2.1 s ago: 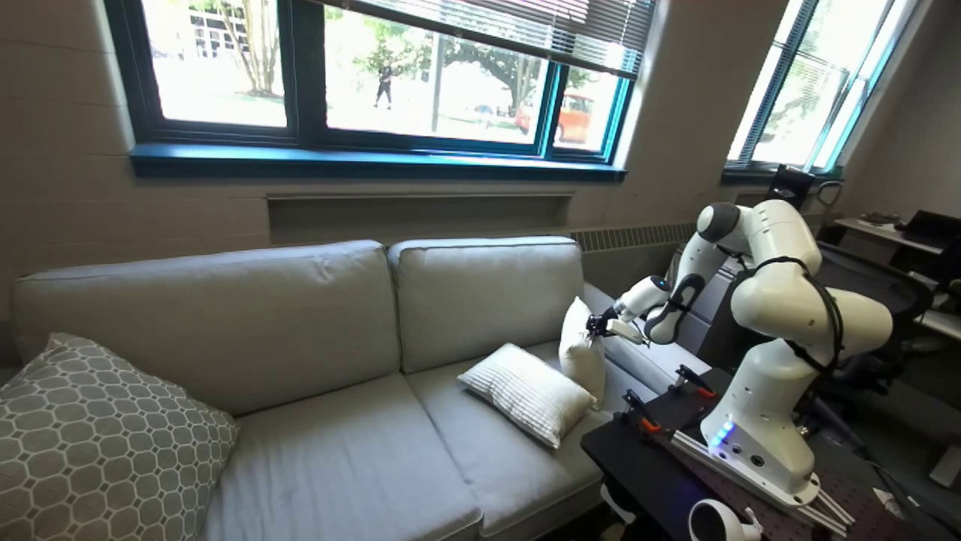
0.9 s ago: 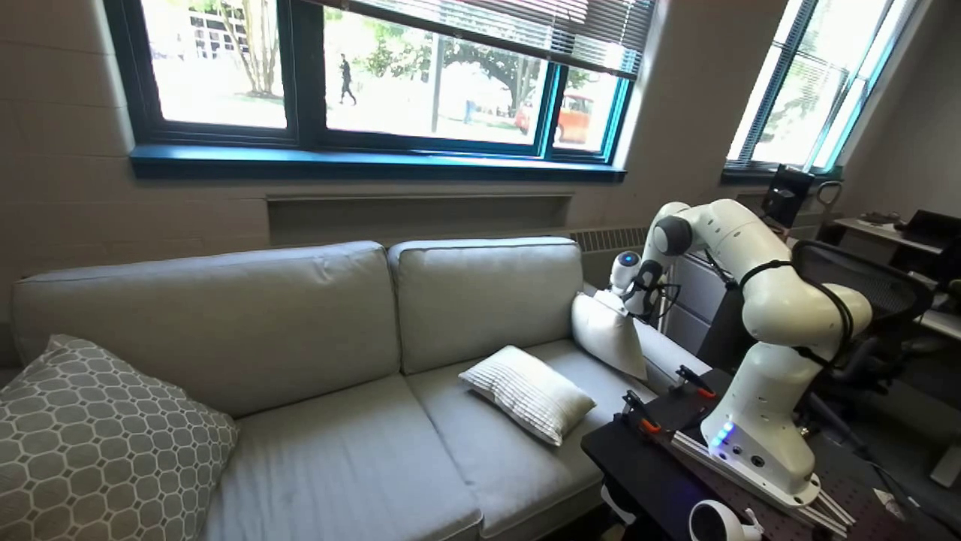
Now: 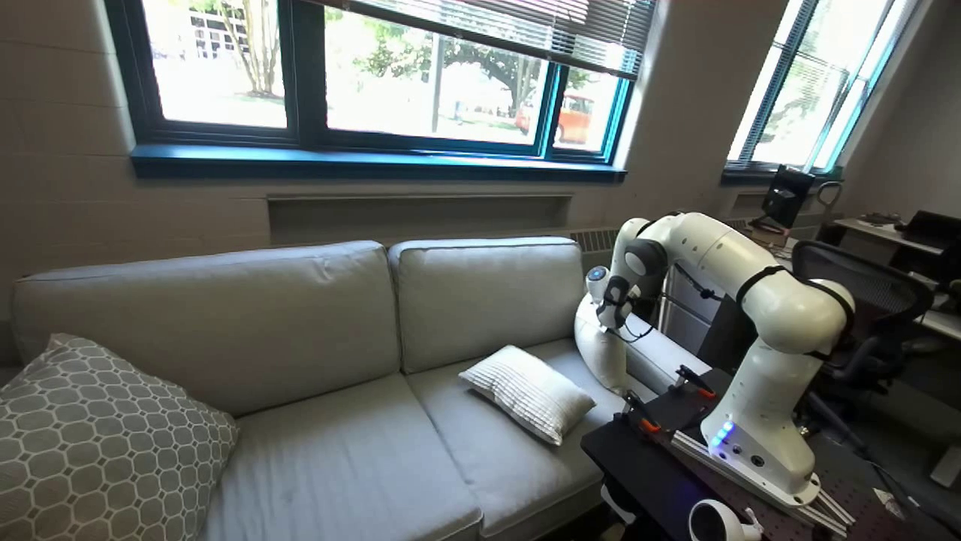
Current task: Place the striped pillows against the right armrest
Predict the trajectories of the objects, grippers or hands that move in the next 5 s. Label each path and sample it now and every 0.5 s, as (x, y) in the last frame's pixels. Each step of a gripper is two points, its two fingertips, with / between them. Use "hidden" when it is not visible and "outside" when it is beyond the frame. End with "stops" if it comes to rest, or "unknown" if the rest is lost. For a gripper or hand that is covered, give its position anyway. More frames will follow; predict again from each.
white striped pillow: (602, 344) (625, 347) (634, 349) stops
gripper: (613, 327)/(611, 326) (655, 337)/(653, 336) (679, 345)/(671, 341) (676, 333)/(658, 327) (655, 318)/(636, 311) (588, 317)/(568, 308) (533, 323)/(512, 313) (496, 343)/(473, 334) (495, 365)/(469, 360) (501, 369)/(475, 367) (516, 360)/(492, 361)

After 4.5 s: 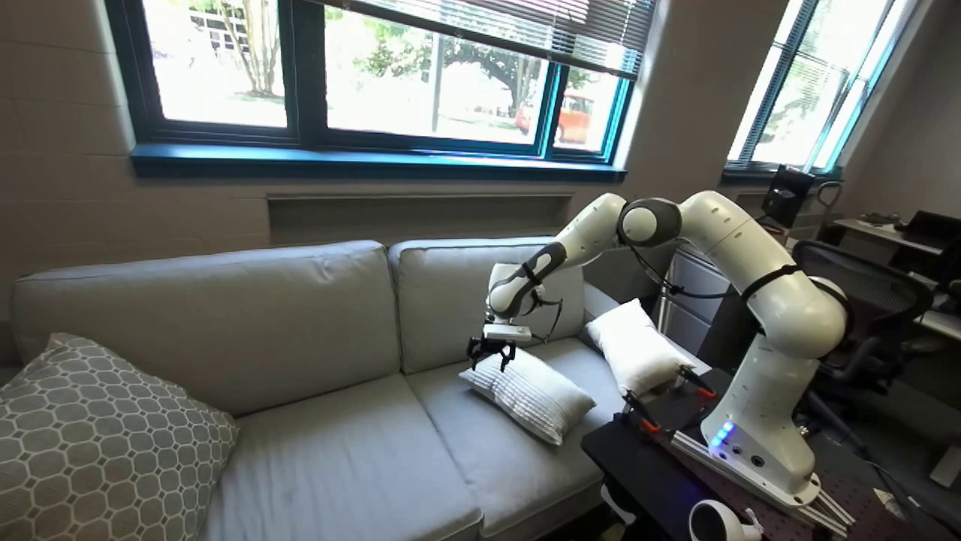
white striped pillow: (527, 392) (527, 392) (527, 392) (529, 392) (532, 388) (534, 384) (532, 375) (534, 362) (551, 355) (595, 342) (588, 336)
gripper: (501, 369)/(475, 367) (514, 361)/(490, 361) (521, 362)/(499, 372) (516, 373)/(497, 389) (520, 367)/(505, 379) (516, 370)/(510, 372) (518, 351)/(515, 352) (532, 338)/(529, 338) (558, 337)/(556, 336) (608, 322)/(605, 320) (597, 314)/(595, 312)

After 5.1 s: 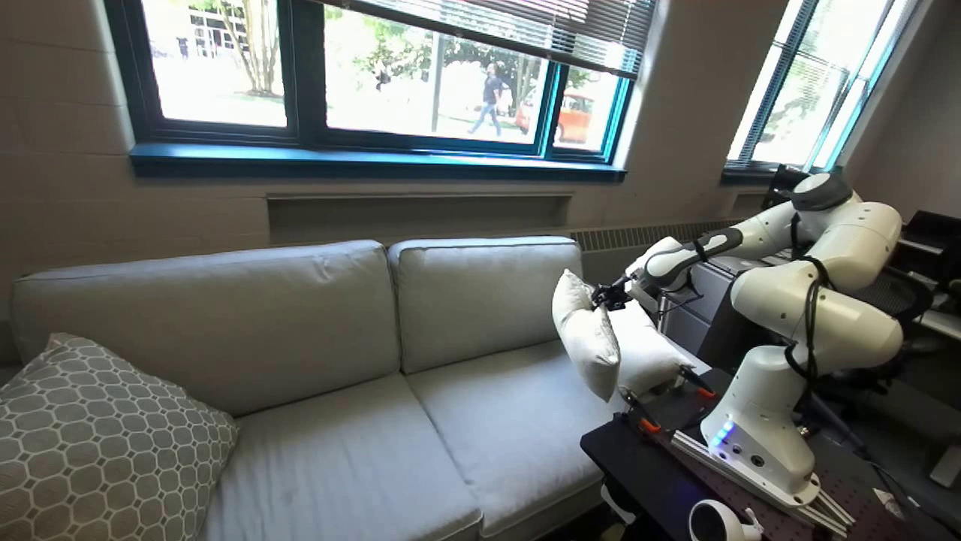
white striped pillow: (586, 335) (586, 341) (586, 343) (595, 335) (604, 329) (584, 341) (562, 352) stops
gripper: (594, 315)/(592, 313) (590, 324)/(588, 323) (587, 323)/(585, 322) (598, 316)/(596, 315) (634, 308)/(632, 307) (665, 301)/(652, 294) (676, 293)/(659, 281) (639, 297)/(622, 284) (567, 310)/(551, 295) (516, 324)/(499, 307) (495, 339)/(480, 321)

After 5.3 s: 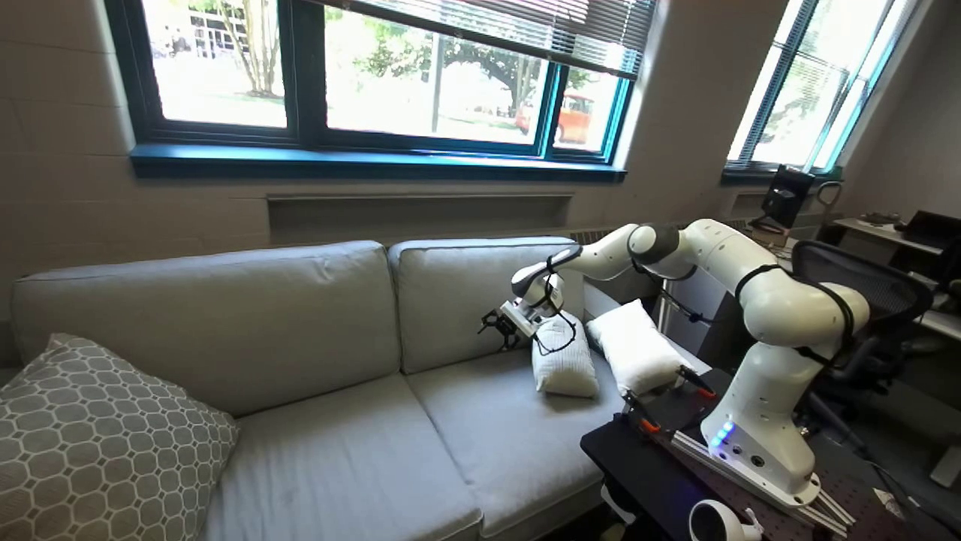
white striped pillow: (562, 352) (562, 352) (562, 352) (565, 353) (570, 353) (575, 356) (576, 353) (574, 349) (585, 348) (614, 351) (620, 352)
gripper: (496, 351)/(480, 334) (506, 363)/(484, 353) (527, 365)/(503, 362) (555, 357)/(533, 359) (567, 351)/(554, 354) (576, 359)/(574, 360) (575, 359)/(573, 359) (576, 350)/(574, 349) (606, 332)/(604, 331) (650, 344)/(648, 343) (653, 349)/(644, 346)

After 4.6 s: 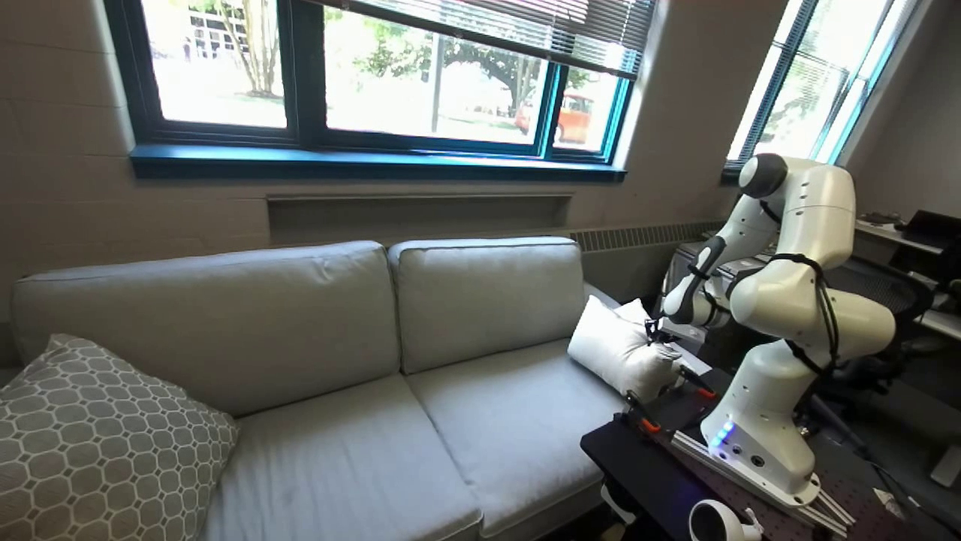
white striped pillow: (620, 352) (619, 352) (615, 355) (569, 379) (571, 381) (570, 384) (570, 385) (571, 385) (574, 383) (585, 377) (598, 370)
gripper: (652, 346)/(650, 345) (654, 349)/(642, 344) (673, 329)/(648, 321) (663, 300)/(639, 293) (616, 312)/(592, 305) (566, 325)/(544, 317) (544, 361)/(521, 354) (532, 372)/(509, 378) (537, 369)/(518, 384) (563, 343)/(552, 359) (573, 337)/(570, 342)

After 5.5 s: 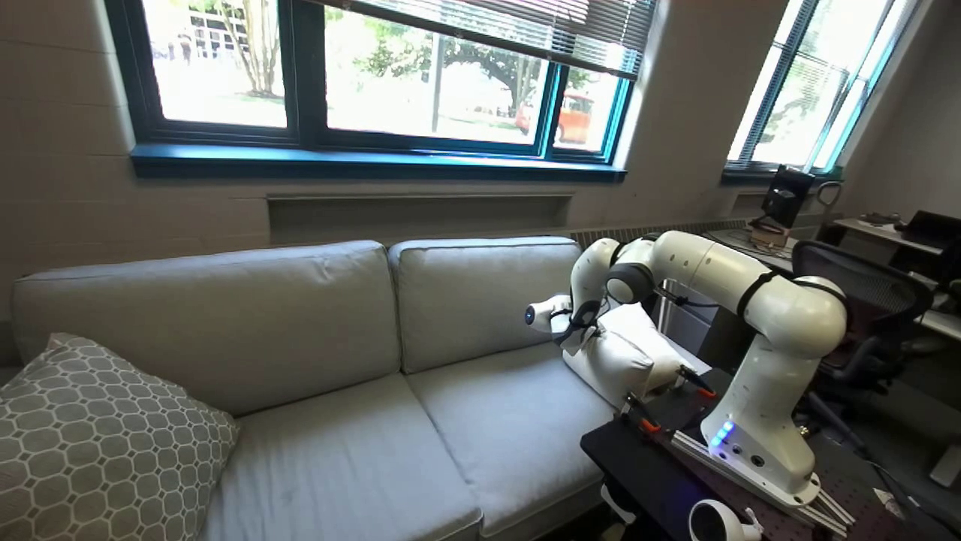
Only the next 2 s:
gripper: (598, 330)/(597, 331) (621, 328)/(620, 329) (627, 323)/(626, 324) (638, 325)/(636, 325) (648, 327)/(641, 325)

